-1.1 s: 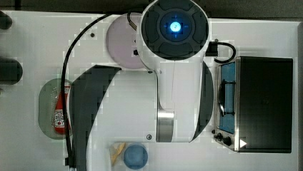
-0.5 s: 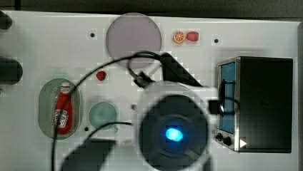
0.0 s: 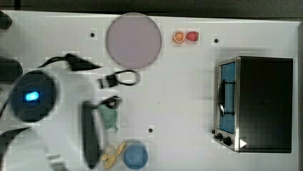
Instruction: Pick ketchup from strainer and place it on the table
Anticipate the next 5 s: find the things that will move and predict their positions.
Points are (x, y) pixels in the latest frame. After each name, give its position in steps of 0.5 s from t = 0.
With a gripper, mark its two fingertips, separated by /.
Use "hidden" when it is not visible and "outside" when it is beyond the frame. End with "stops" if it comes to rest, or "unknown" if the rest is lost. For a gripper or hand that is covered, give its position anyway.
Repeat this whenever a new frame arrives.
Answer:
red ketchup bottle: hidden (63, 109) (63, 109) (63, 109) (64, 109) (65, 109) (55, 105) (33, 90) (72, 67) (146, 46) hidden
gripper: (112, 98)/(86, 86) (51, 110)/(22, 108) (51, 120)/(26, 122) (72, 117)/(50, 117) (74, 121)/(53, 120) (69, 121)/(55, 121) (56, 123)/(40, 120) (31, 108)/(12, 103) (70, 85)/(52, 77) (144, 66)/(128, 56) (171, 82)/(157, 74)

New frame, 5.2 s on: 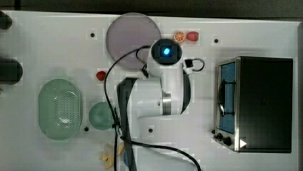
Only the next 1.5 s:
gripper: (167, 86)/(154, 78) (163, 100)/(148, 93) (166, 95)/(147, 87) (172, 78)/(148, 62)

